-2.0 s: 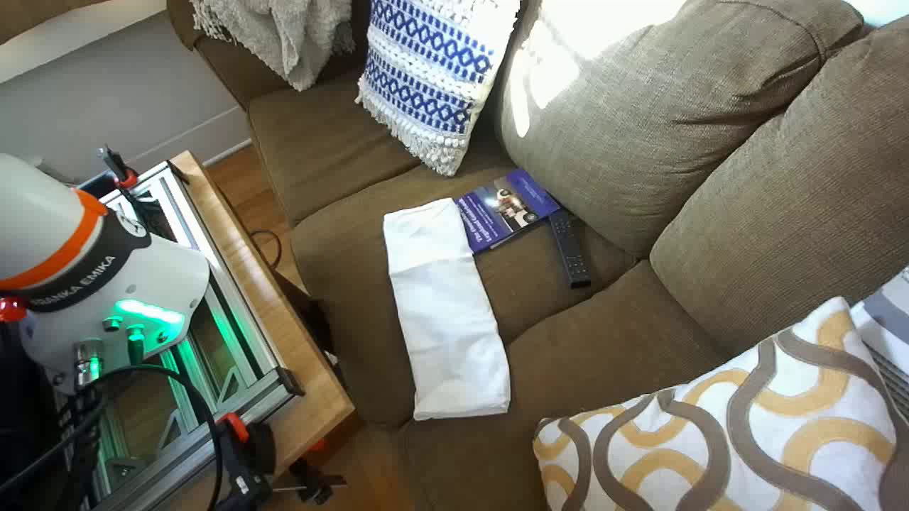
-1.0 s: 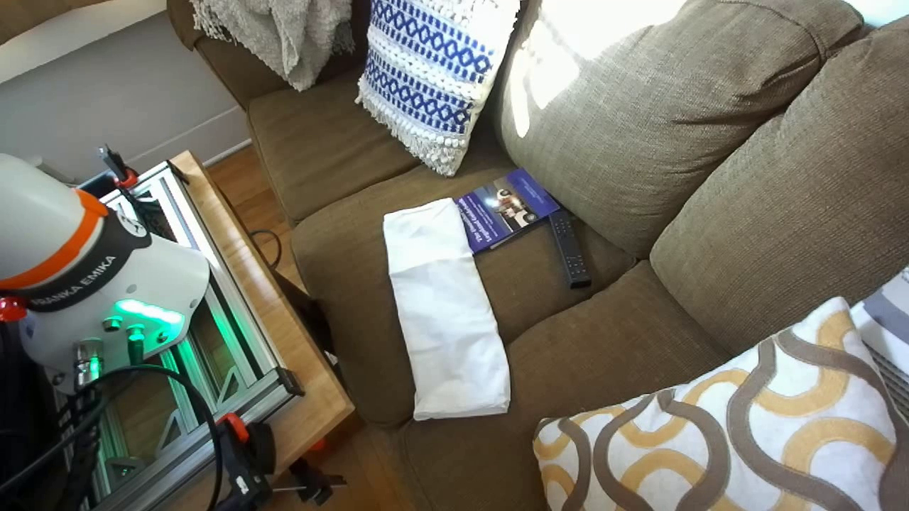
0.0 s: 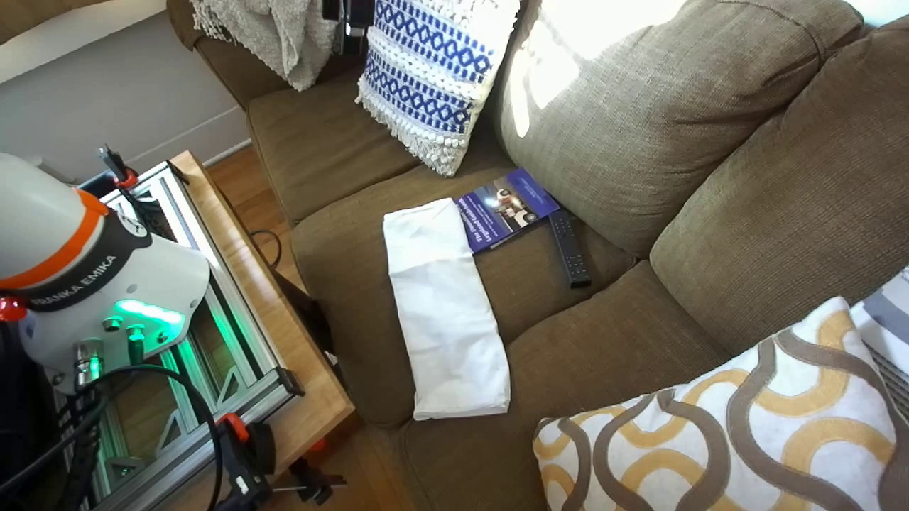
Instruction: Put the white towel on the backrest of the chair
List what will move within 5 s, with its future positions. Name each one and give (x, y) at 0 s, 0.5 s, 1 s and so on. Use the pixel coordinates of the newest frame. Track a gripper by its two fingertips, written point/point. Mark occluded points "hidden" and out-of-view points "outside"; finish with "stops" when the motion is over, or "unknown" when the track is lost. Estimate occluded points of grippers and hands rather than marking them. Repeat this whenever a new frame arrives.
gripper: (353, 55)/(333, 23) (373, 111)/(355, 78) (375, 104)/(356, 71) (400, 139)/(383, 113) (428, 167)/(409, 145) (446, 193)/(428, 172) (455, 201)/(437, 181) (451, 210)/(433, 191) (451, 212)/(435, 196) (451, 215)/(439, 204) (446, 210)/(444, 208)

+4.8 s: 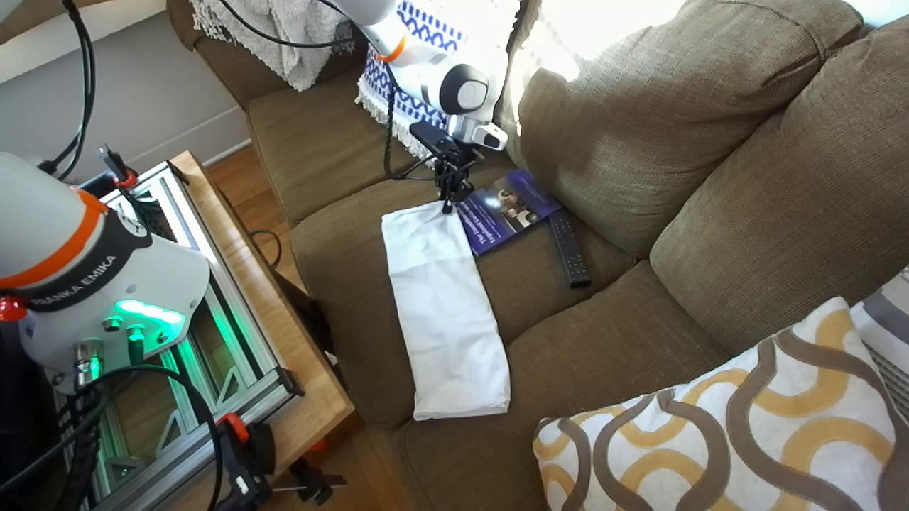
white towel: (446, 311) (446, 307) (447, 294) (451, 277) (459, 257) (464, 243) (486, 198) (507, 142) (521, 106) (532, 89) (569, 67)
gripper: (448, 213)/(443, 208) (448, 204)/(446, 202) (446, 186)/(444, 185) (443, 162)/(442, 161) (445, 138)/(445, 136) (448, 132)/(448, 131) (478, 92)/(478, 91) (509, 44)/(508, 42) outside outside outside

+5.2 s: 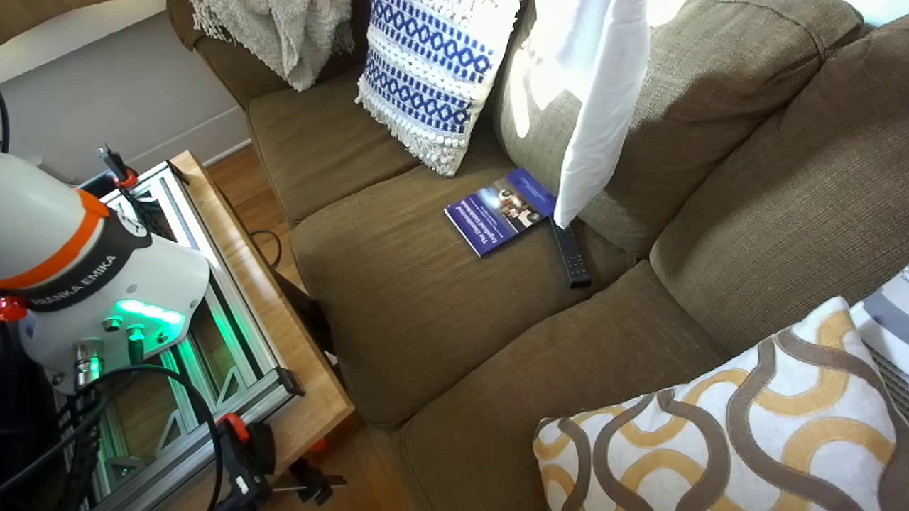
white towel: (594, 54) (628, 41) (631, 30) (633, 21) (633, 20) (633, 23) (633, 26) stops

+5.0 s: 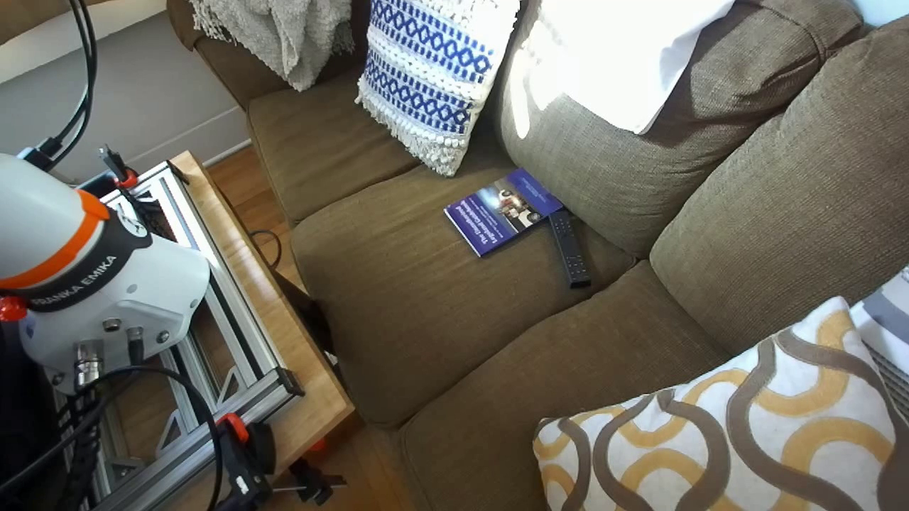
white towel: (636, 31) (636, 31) (636, 31) (636, 31) (636, 31) (636, 31) (635, 29) (608, 18) (578, 10) (571, 12) (567, 16)
gripper: outside outside outside outside outside (660, 6)/(642, 3) outside outside outside outside outside

